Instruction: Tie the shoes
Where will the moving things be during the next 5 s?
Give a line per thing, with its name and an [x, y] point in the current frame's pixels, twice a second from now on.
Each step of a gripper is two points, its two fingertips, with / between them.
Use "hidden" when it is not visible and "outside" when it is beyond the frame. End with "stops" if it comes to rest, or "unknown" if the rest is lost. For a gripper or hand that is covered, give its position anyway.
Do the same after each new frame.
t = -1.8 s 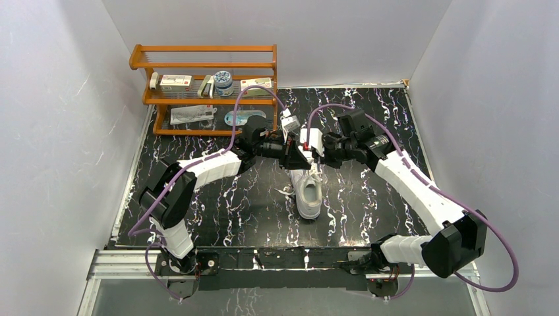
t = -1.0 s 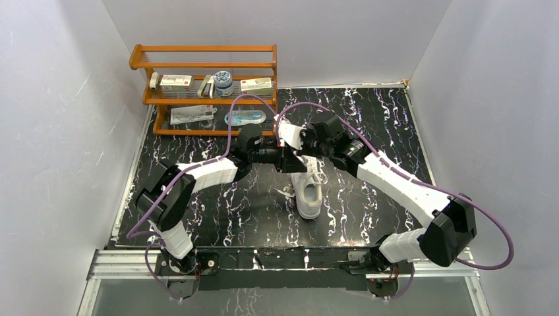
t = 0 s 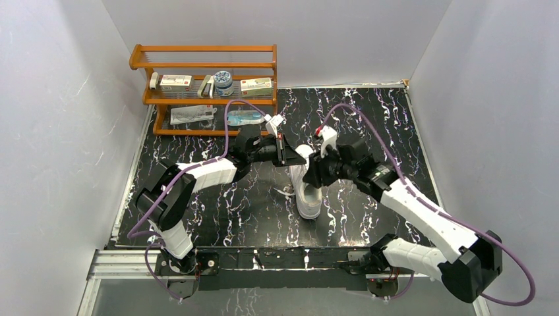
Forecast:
white shoelace: [302, 176] [302, 176] [302, 176] [302, 176] [305, 172] [308, 171] [311, 172] [309, 169] [308, 165] [307, 168] [307, 170]
robot's right gripper: [303, 178]/[310, 174] [294, 174]/[303, 173] [294, 170]/[302, 169] [295, 174]/[295, 174] [302, 176]/[302, 176] [314, 171]/[314, 171] [338, 170]/[338, 170] [325, 145]/[325, 145] [314, 142]/[314, 142] [308, 152]/[308, 152] [308, 165]/[308, 165]

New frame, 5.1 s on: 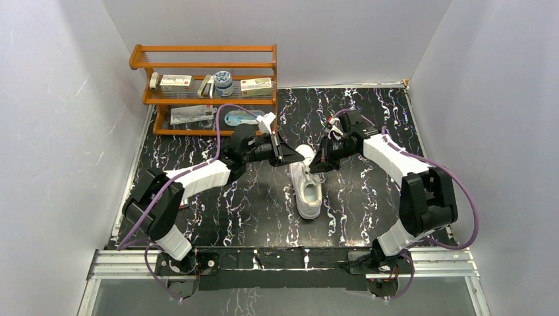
robot's left gripper: [304, 157]/[304, 157] [305, 155]/[306, 155] [304, 162]/[304, 162] [303, 163]/[304, 163] [304, 163]/[304, 162] [303, 162]/[304, 162] [303, 162]/[304, 162] [303, 164]/[303, 164] [288, 171]/[303, 164] [274, 174]/[286, 161] [282, 171]/[285, 161]
robot's right gripper: [307, 172]/[307, 172] [305, 176]/[305, 176] [306, 171]/[310, 172] [305, 169]/[310, 169] [293, 185]/[301, 181] [297, 183]/[304, 179] [304, 179]/[304, 179] [323, 194]/[323, 194] [335, 187]/[335, 187] [338, 187]/[338, 187] [340, 187]/[340, 187]

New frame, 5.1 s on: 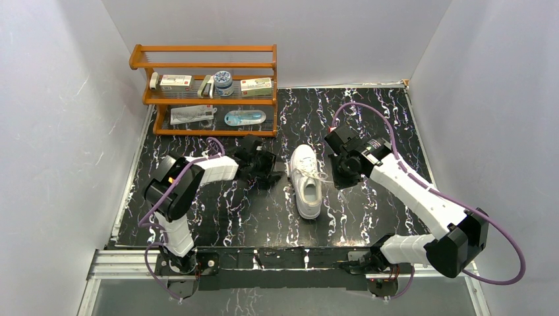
robot's left gripper: [281, 173]/[285, 162] [284, 179]/[288, 170] [290, 173]/[290, 171] [280, 165]/[280, 164] [254, 158]/[254, 157] [276, 183]/[281, 164] [286, 191]/[288, 178] [294, 191]/[295, 183] [273, 175]/[273, 174] [244, 139]/[244, 138] [229, 168]/[230, 168]
robot's right gripper: [340, 187]/[340, 187] [339, 186]/[339, 186] [338, 185]/[338, 185] [345, 182]/[345, 182] [351, 182]/[351, 182] [348, 180]/[348, 180] [347, 177]/[347, 177] [346, 177]/[346, 177] [350, 179]/[350, 179] [366, 171]/[366, 171] [392, 182]/[392, 182]

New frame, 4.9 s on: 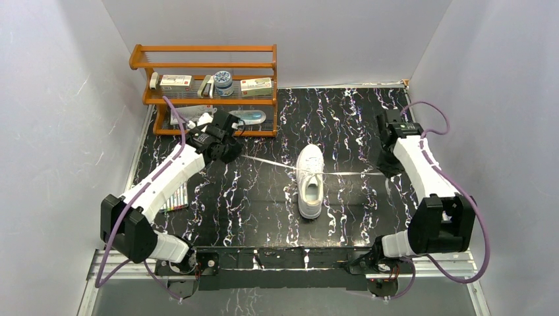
white shoelace: [313, 171] [309, 175] [308, 179] [310, 184] [310, 185] [310, 186] [311, 187] [314, 187] [314, 187] [314, 187] [310, 175]
robot's left gripper: [237, 153]/[238, 152] [231, 172]/[232, 171] [222, 183]/[223, 182] [229, 174]/[248, 162] [267, 181]/[283, 184] [269, 176]/[284, 183] [284, 179]/[292, 190] [289, 173]/[295, 185] [297, 174]/[299, 179] [299, 177]/[299, 178] [298, 170]/[298, 170]
robot's right gripper: [389, 176]/[389, 176] [393, 185]/[393, 185] [395, 187]/[395, 187] [342, 169]/[356, 173] [333, 178]/[344, 186] [331, 189]/[338, 196] [355, 191]/[355, 191] [369, 194]/[369, 194] [370, 195]/[370, 195] [372, 197]/[372, 197] [357, 153]/[357, 153]

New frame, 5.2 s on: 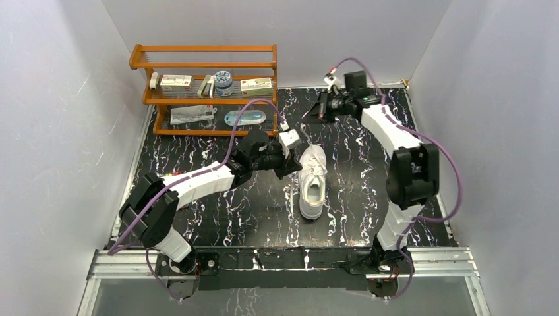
white shoelace: [307, 169] [307, 171] [307, 174] [306, 175] [306, 176] [306, 177] [304, 178] stops
robot's left gripper: [302, 167]/[303, 168] [300, 176]/[300, 177] [299, 178]/[300, 179] [304, 179]/[304, 180] [303, 174]/[303, 175] [302, 176]/[302, 176] [302, 176]/[302, 176] [299, 170]/[299, 170] [297, 169]/[297, 170] [296, 172]/[297, 172] [300, 177]/[301, 177]
robot's right gripper: [301, 121]/[301, 121] [274, 169]/[274, 169] [276, 156]/[285, 162] [308, 156]/[320, 157] [298, 192]/[303, 175] [279, 195]/[278, 183] [283, 193]/[282, 180] [278, 189]/[276, 177] [277, 189]/[275, 183] [275, 189]/[275, 189] [276, 194]/[276, 194]

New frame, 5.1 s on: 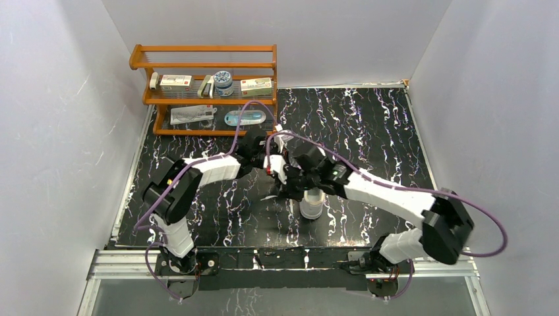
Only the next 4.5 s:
white shoelace: [300, 181] [300, 177] [308, 177] [314, 181] stops
robot's left gripper: [298, 178]/[299, 179] [302, 169]/[303, 169] [303, 163]/[303, 163] stops
robot's right gripper: [277, 196]/[277, 196] [271, 178]/[271, 178] [325, 171]/[325, 171] [361, 192]/[362, 192] [327, 179]/[336, 174] [315, 182]/[317, 174] [315, 185]/[316, 176] [316, 184]/[318, 177] [315, 182]/[315, 182] [316, 179]/[316, 179]

